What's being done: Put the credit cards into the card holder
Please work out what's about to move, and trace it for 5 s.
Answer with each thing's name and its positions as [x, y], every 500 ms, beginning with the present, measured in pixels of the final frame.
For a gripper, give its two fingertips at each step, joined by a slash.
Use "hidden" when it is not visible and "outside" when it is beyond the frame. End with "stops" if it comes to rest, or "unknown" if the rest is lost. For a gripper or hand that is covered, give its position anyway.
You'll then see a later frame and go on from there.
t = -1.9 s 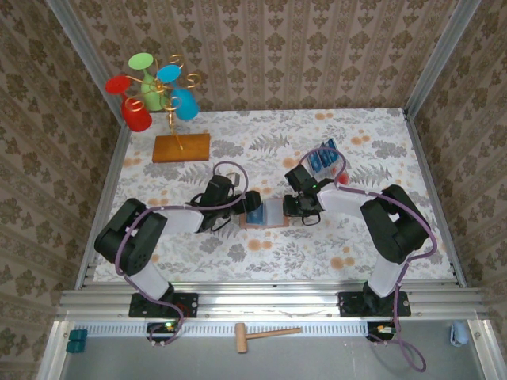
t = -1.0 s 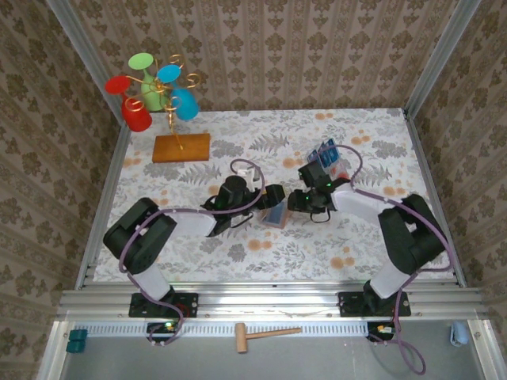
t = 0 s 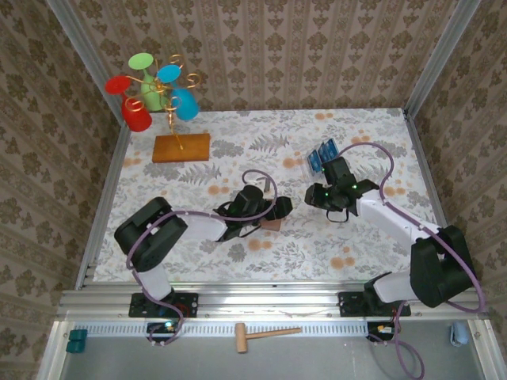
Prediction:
robot's left gripper: [274, 206]/[290, 203] [266, 188]/[282, 183] [222, 181]/[238, 173] [219, 184]/[237, 179] [235, 190]/[255, 193] [246, 192]/[265, 199] [243, 194]/[262, 202] stops
robot's right gripper: [309, 198]/[318, 201] [285, 210]/[291, 211] [249, 205]/[253, 205] [263, 220]/[266, 220] [278, 221]/[279, 221] [280, 220]/[281, 220] [280, 220]/[280, 220] [280, 220]/[281, 220] [283, 196]/[291, 197] [286, 206]/[294, 207] [286, 207]/[294, 207]

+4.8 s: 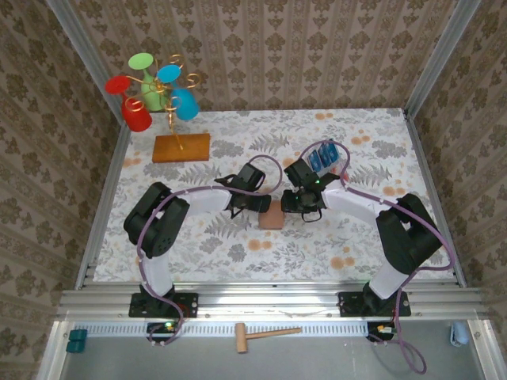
robot's right gripper: [286, 207]/[294, 207] [285, 207]/[293, 207] [283, 207]/[289, 207] [284, 207]/[287, 207] [284, 207]/[288, 207] [287, 208]/[287, 208] [279, 207]/[279, 207] [276, 208]/[276, 208] [277, 208]/[277, 208] [276, 211]/[276, 211] [274, 211]/[274, 211]

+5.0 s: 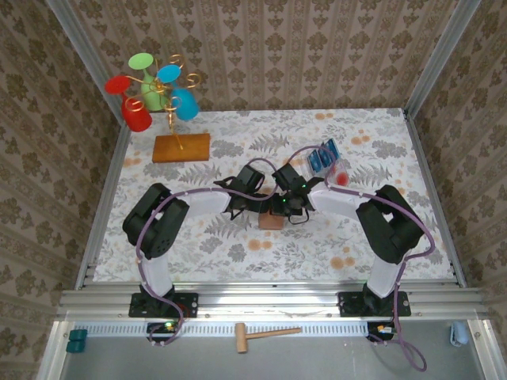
robot's left gripper: [246, 198]/[265, 204] [246, 198]/[265, 204] [246, 198]/[264, 204] [246, 198]/[265, 204] [247, 199]/[265, 204] [247, 198]/[265, 203] [246, 198]/[265, 203] [246, 197]/[264, 200] [245, 182]/[263, 183] [235, 177]/[253, 175] [229, 184]/[247, 182]
robot's right gripper: [274, 212]/[274, 212] [274, 213]/[274, 213] [274, 215]/[274, 215] [275, 213]/[275, 213] [277, 215]/[277, 215] [277, 215]/[277, 215] [277, 216]/[277, 216] [276, 215]/[278, 214] [274, 216]/[282, 215] [273, 206]/[281, 205] [284, 214]/[292, 213]

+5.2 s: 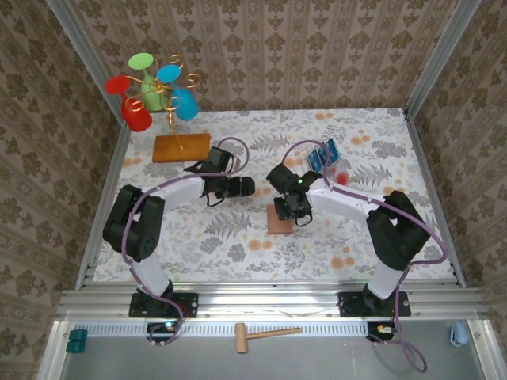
robot's left gripper: [234, 192]/[252, 190] [242, 195]/[260, 194] [244, 198]/[262, 197] [245, 198]/[262, 197] [245, 196]/[263, 195] [246, 196]/[264, 196] [251, 201]/[267, 203] [254, 204]/[270, 208] stops

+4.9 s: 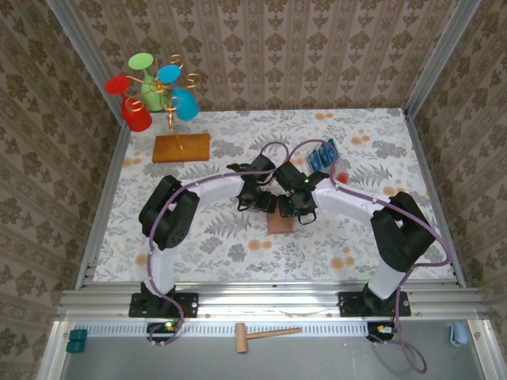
robot's right gripper: [285, 212]/[293, 211] [286, 213]/[291, 212] [289, 213]/[289, 213] [288, 212]/[288, 212] [284, 214]/[284, 214] [282, 214]/[282, 214] [281, 215]/[281, 215] [281, 215]/[281, 215] [282, 216]/[282, 216] [283, 217]/[283, 217] [279, 216]/[291, 216]

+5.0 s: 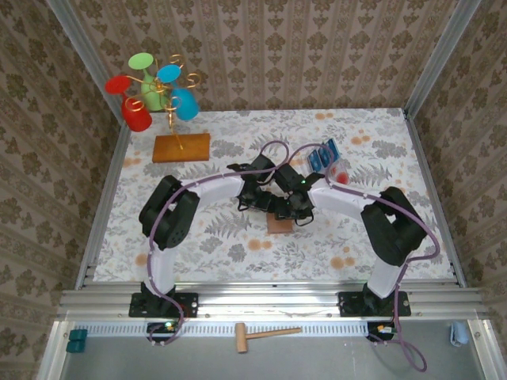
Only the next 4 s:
robot's left gripper: [255, 205]/[270, 209] [252, 188]/[273, 192] [209, 153]/[237, 153] [148, 179]/[179, 173] [138, 187]/[168, 183] [150, 185]/[178, 184] [153, 179]/[181, 180] stops
robot's right gripper: [279, 216]/[290, 216] [273, 202]/[300, 203] [322, 175]/[351, 182] [372, 171]/[402, 185] [372, 174]/[402, 186] [361, 178]/[390, 186] [349, 171]/[377, 176] [344, 173]/[372, 176] [344, 173]/[372, 176]

